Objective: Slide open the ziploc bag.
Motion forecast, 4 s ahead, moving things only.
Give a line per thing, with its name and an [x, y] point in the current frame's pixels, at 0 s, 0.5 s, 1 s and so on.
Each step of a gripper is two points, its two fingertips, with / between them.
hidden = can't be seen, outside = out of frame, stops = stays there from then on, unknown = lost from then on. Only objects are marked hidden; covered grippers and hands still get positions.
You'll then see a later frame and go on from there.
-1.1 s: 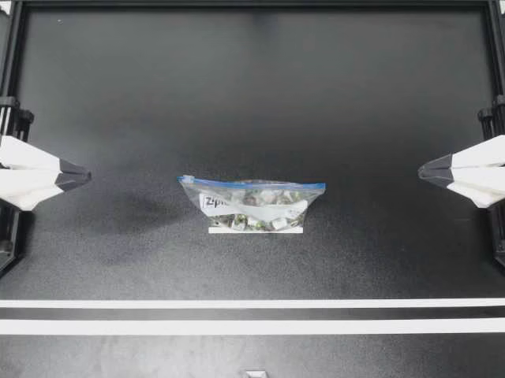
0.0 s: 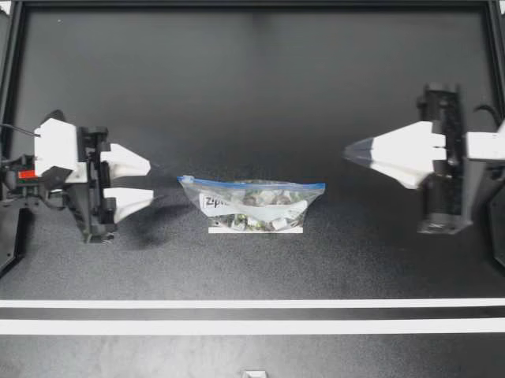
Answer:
left gripper: [161, 166]/[166, 195] [192, 176]/[197, 204] [196, 190]/[196, 193] stops
right gripper: [345, 151]/[345, 156] [256, 141]/[256, 160] [200, 158]/[197, 177] [189, 172]/[187, 195] [207, 178]/[206, 194] [225, 184]/[224, 193] [250, 186]/[250, 191] [279, 184]/[279, 190] [309, 183]/[309, 189]

